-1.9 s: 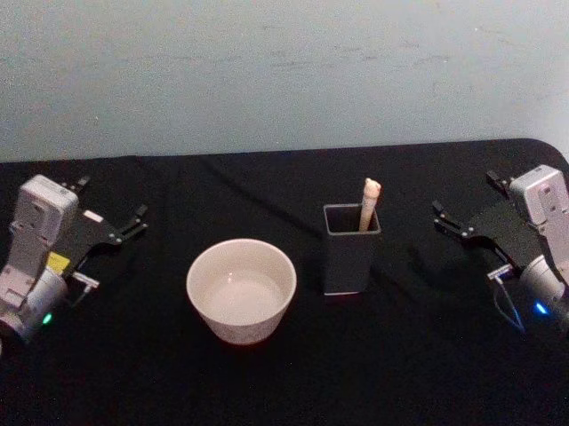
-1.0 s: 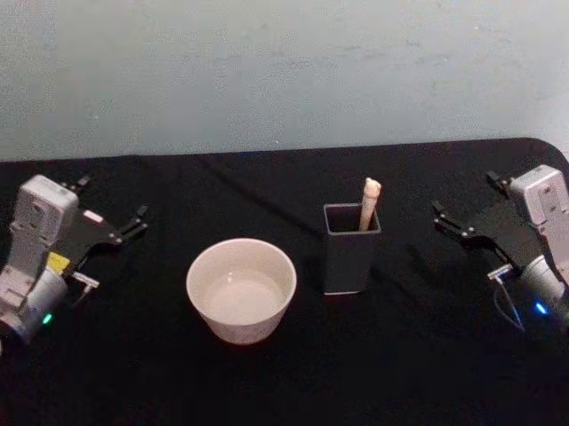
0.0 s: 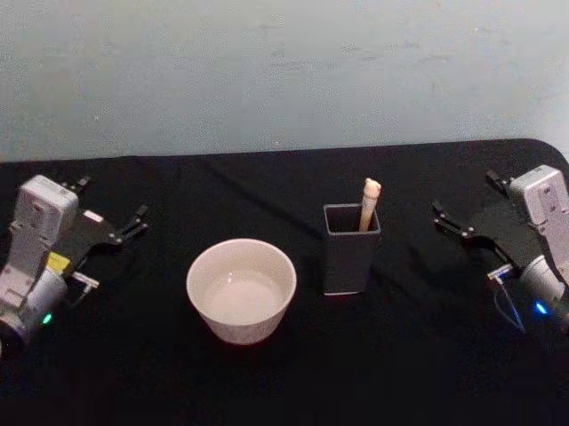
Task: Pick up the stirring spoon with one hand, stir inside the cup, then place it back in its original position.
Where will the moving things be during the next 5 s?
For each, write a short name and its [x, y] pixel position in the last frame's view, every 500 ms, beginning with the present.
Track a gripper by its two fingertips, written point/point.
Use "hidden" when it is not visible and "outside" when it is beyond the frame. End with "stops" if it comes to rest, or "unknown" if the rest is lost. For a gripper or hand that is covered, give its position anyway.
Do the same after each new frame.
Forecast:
metal spoon with cream handle: [363, 232] [363, 232] [363, 232] [363, 232] [363, 232] [363, 232] [363, 232] [363, 231] [363, 229] [361, 213] [357, 174]
robot's right gripper: [440, 206]/[491, 177] [440, 206]/[491, 177] [435, 207]/[485, 178] [408, 215]/[452, 185] [371, 219]/[411, 189] [349, 206]/[389, 180] [346, 205]/[385, 179] [353, 199]/[378, 183] [364, 194]/[372, 189] [361, 185]/[369, 179] [371, 131]/[380, 124]

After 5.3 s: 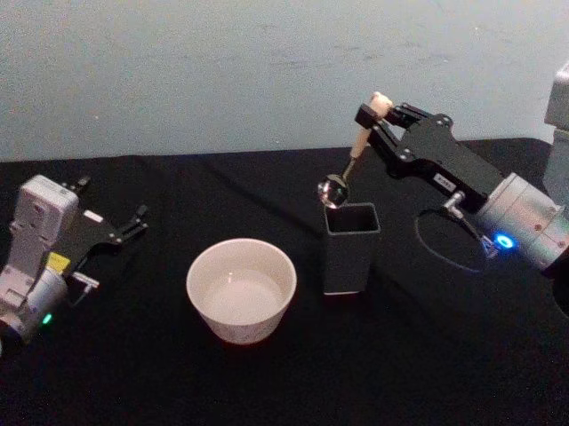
metal spoon with cream handle: [355, 151] [296, 175] [275, 205] [255, 236] [254, 244] [254, 260] [250, 271] [242, 246] [255, 240] [269, 259] [246, 278]
robot's right gripper: [365, 111]/[375, 104] [300, 137]/[309, 129] [258, 195]/[266, 186] [243, 215]/[251, 205] [247, 216]/[254, 206] [265, 231]/[272, 220] [239, 251]/[246, 239] [236, 215]/[244, 205] [248, 213]/[255, 203] [267, 229]/[274, 219] [237, 258]/[244, 246]

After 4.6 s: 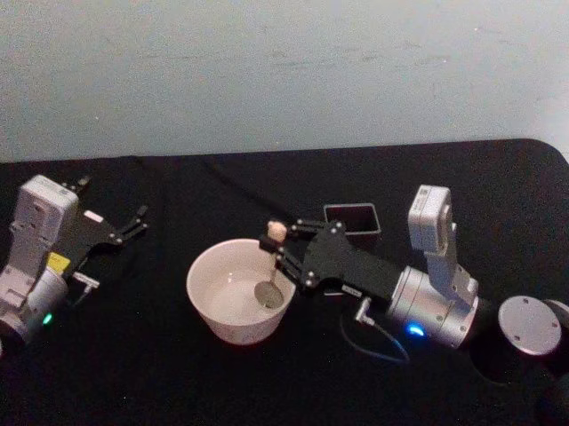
metal spoon with cream handle: [272, 264] [240, 281] [248, 259] [259, 242] [278, 252] [252, 280] [240, 259] [248, 249] [248, 259] [245, 272] [245, 264]
robot's right gripper: [265, 238]/[272, 227] [232, 255]/[238, 244] [239, 217]/[246, 207] [251, 213]/[258, 204] [275, 223]/[283, 213] [247, 260]/[254, 249] [231, 231]/[238, 221] [243, 221]/[250, 211] [259, 222]/[266, 212] [251, 250]/[258, 239] [228, 233]/[236, 222]

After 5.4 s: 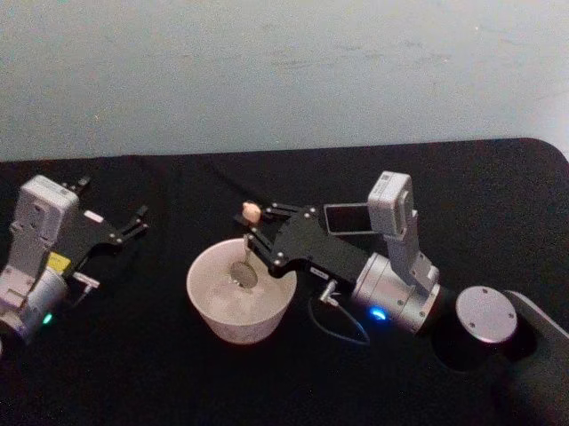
metal spoon with cream handle: [247, 245] [252, 241] [291, 210] [331, 180] [363, 160] [365, 177] [354, 210] [346, 228] [345, 232] [349, 232] [357, 232]
robot's right gripper: [241, 218]/[249, 209] [246, 214]/[254, 205] [271, 165]/[280, 155] [337, 121]/[346, 110] [371, 130]/[380, 121] [371, 145]/[380, 135] [353, 176]/[362, 168] [343, 196]/[352, 189] [342, 200]/[350, 193] [334, 204]/[355, 187] [326, 212]/[364, 180]

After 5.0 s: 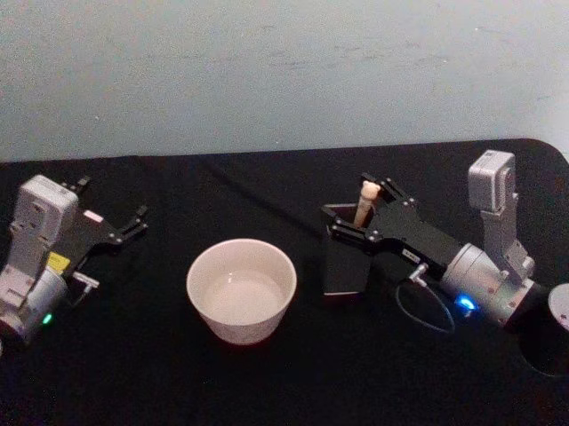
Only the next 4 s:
robot's right gripper: [326, 212]/[364, 180] [329, 196]/[370, 163] [406, 95]/[461, 73] [386, 183]/[435, 162] [380, 202]/[426, 182] stops

